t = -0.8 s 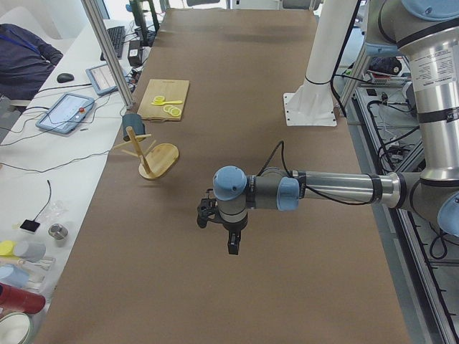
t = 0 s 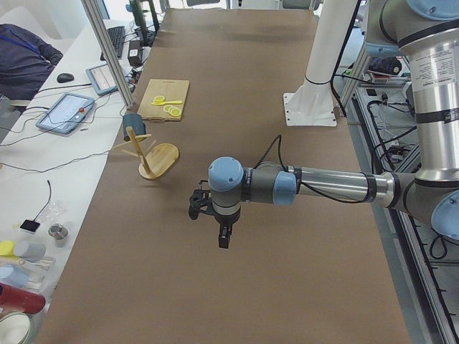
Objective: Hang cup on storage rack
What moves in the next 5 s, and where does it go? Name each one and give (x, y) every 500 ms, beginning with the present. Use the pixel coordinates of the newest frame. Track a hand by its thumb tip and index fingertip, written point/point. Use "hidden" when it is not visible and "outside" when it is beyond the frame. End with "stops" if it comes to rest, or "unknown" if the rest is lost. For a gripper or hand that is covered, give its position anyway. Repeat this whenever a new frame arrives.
hand on the right: outside outside outside outside (49, 65)/(52, 70) (53, 63)/(57, 67) (57, 61)/(62, 65) (34, 26)/(34, 25) (23, 15)/(20, 11) (24, 24)/(21, 21) (26, 29)/(24, 25)

